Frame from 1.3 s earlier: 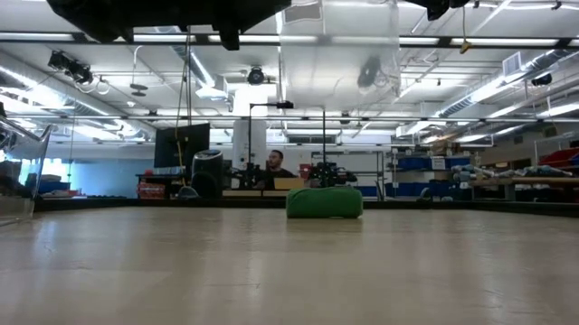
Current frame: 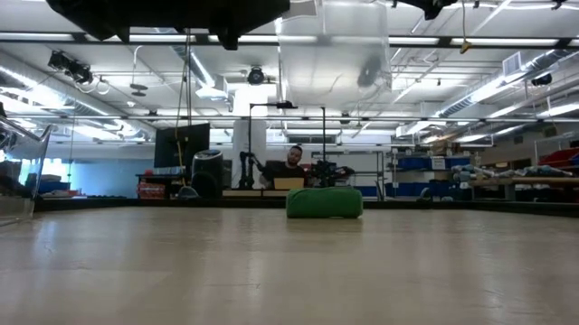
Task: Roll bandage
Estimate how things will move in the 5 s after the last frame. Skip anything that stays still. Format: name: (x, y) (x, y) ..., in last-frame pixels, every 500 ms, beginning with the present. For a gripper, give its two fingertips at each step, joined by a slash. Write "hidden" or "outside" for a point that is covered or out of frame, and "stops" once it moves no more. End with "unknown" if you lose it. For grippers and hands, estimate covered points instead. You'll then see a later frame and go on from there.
rolled green cloth: (325, 202) (325, 202) (325, 202) (325, 202) (325, 202) (325, 202) (325, 202) (325, 202) (325, 202) (323, 194) (315, 157)
clear plastic zip bag: (333, 49) (328, 66) (324, 84) (320, 98) (319, 94) (313, 95) (287, 115) (272, 131) (271, 134) (271, 139) (269, 144)
robot's left gripper: (290, 9)/(291, 6) (288, 24)/(288, 24) (285, 56)/(285, 56) (280, 75)/(280, 75) (292, 64)/(292, 64) (287, 75)/(287, 75) (270, 92)/(270, 92) (255, 96)/(255, 96) (254, 101)/(254, 101) (255, 104)/(255, 104) (250, 114)/(250, 114)
robot's right gripper: outside (357, 16)/(357, 16) (323, 51)/(323, 51) (332, 53)/(332, 53) (315, 56)/(315, 56) (313, 51)/(313, 52) (322, 51)/(324, 55) (338, 64)/(339, 71) (340, 172)/(340, 170) (338, 208)/(340, 203) (328, 133)/(329, 133)

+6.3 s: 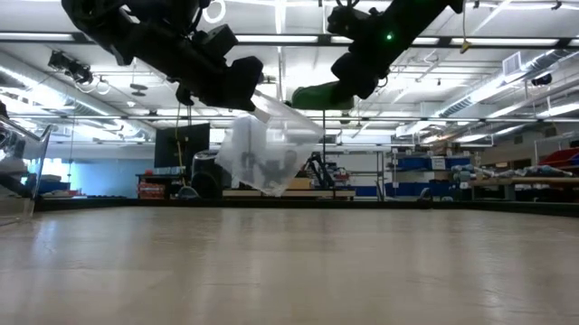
rolled green cloth: (323, 97) (324, 95) (321, 97) (336, 114) (366, 190) (374, 202) stops
clear plastic zip bag: (271, 144) (272, 139) (266, 137) (263, 138) (299, 137) (322, 112) (297, 112) (296, 111) (297, 109) (305, 97) (308, 89)
robot's left gripper: (254, 108)/(254, 108) (256, 104)/(256, 104) (260, 99)/(260, 99) (261, 98)/(261, 98) (275, 100)/(275, 100) (291, 72)/(291, 72) (263, 73)/(263, 73) (264, 76)/(264, 76) (264, 77)/(264, 77) (263, 69)/(263, 62) (262, 57)/(261, 51)
robot's right gripper: (333, 99)/(335, 98) (334, 95)/(336, 93) (332, 99)/(333, 98) (334, 108)/(334, 106) (380, 189)/(380, 188) (387, 205)/(387, 204) (373, 151)/(375, 155) (347, 73)/(352, 77) (337, 70)/(337, 70) (347, 54)/(347, 54) (353, 51)/(353, 51)

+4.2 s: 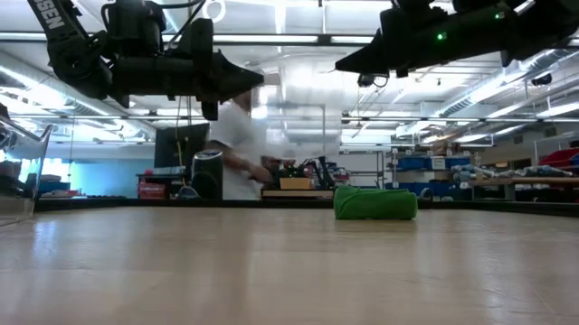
clear plastic zip bag: (299, 107) (308, 89) (311, 90) (320, 91) (339, 88) (364, 79) (349, 77) (330, 79) (325, 90) (328, 109) (323, 127)
robot's left gripper: (264, 80)/(264, 79) (263, 61)/(262, 53) (262, 57)/(262, 54) (273, 64)/(273, 64) (292, 49)/(292, 49) (323, 56)/(323, 56) (324, 44)/(324, 44) (337, 49)/(337, 49) (315, 58)/(315, 58) (299, 79)/(299, 79) (286, 96)/(286, 96)
robot's right gripper: (337, 65)/(337, 65) (351, 50)/(351, 50) (353, 50)/(353, 50) (349, 52)/(349, 52) (345, 55)/(345, 55) (343, 57)/(343, 57) (341, 51)/(341, 51) (327, 62)/(327, 62) (342, 64)/(342, 64) (350, 74)/(350, 74) (356, 82)/(358, 85)

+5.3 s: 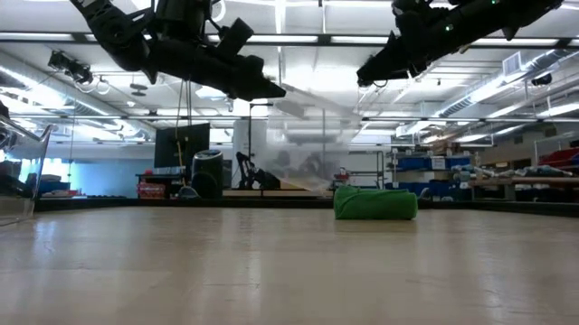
rolled green cloth: (375, 203) (375, 203) (375, 203) (375, 203) (375, 202) (337, 108) (333, 52) (331, 53) (335, 60) (330, 44) (339, 89)
clear plastic zip bag: (313, 136) (291, 150) (277, 158) (273, 162) (274, 162) (301, 156) (322, 134) (318, 127) (305, 120) (329, 120) (322, 118)
robot's left gripper: (285, 93)/(285, 93) (277, 106)/(277, 106) (268, 119)/(268, 119) (266, 125)/(266, 125) (267, 125)/(267, 125) (282, 115)/(282, 115) (293, 86)/(293, 86) (294, 78)/(294, 78) (296, 69)/(296, 69) (296, 70)/(296, 70) (296, 65)/(296, 65)
robot's right gripper: (358, 74)/(361, 78) (374, 100)/(373, 108) (359, 159)/(360, 162) (352, 192)/(349, 186) (358, 215)/(353, 207) (317, 110)/(317, 110) (321, 26)/(322, 27) (319, 40)/(319, 41) (322, 44)/(321, 45) (318, 26)/(317, 27) (327, 71)/(326, 73)

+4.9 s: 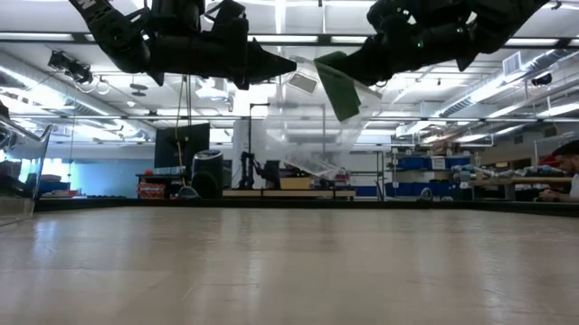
rolled green cloth: (338, 86) (344, 100) (343, 126) (335, 128) (320, 102) (318, 103) (317, 105) (316, 106) (315, 107) (318, 105) (326, 98)
clear plastic zip bag: (322, 117) (322, 120) (323, 120) (317, 108) (305, 85) (302, 85) (300, 86) (297, 87) (295, 87) (298, 86) (307, 84)
robot's left gripper: (296, 66)/(296, 66) (297, 63)/(297, 63) (301, 82)/(301, 82) (269, 62)/(269, 62) (264, 39)/(264, 39) (264, 39)/(264, 39) (264, 40)/(264, 40) (264, 40)/(264, 40) (264, 41)/(264, 41) (264, 41)/(264, 41) (265, 46)/(265, 46)
robot's right gripper: (326, 70)/(326, 71) (331, 89)/(331, 91) (327, 67)/(325, 76) (360, 56)/(360, 65) (339, 55)/(339, 61) (351, 49)/(352, 57) (353, 37)/(353, 47) (345, 49)/(346, 52) (346, 53)/(349, 59) (347, 52)/(350, 58) (340, 46)/(340, 46)

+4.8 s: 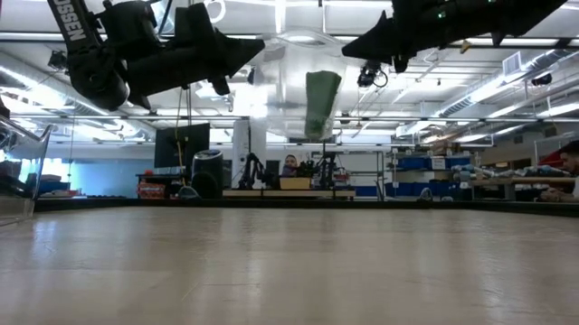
rolled green cloth: (321, 104) (334, 88) (310, 121) (317, 154) (323, 172) (329, 190) stops
clear plastic zip bag: (302, 86) (314, 80) (316, 91) (320, 127) (330, 145) (340, 163) (343, 164) (345, 164) stops
robot's left gripper: (264, 43)/(264, 43) (267, 54)/(267, 54) (274, 74)/(274, 74) (276, 93)/(276, 93) (286, 122)/(286, 122) (313, 118)/(313, 118) (316, 114)/(316, 114) (317, 110)/(317, 110) (315, 115)/(315, 115) stops
robot's right gripper: (343, 51)/(343, 52) (338, 34)/(338, 34) (336, 48)/(336, 48) (358, 86)/(358, 86) (333, 57)/(333, 63) (316, 95)/(317, 99) (323, 105)/(323, 107) (321, 114)/(320, 116) (325, 119)/(325, 119) (345, 132)/(345, 132) (367, 127)/(366, 128)

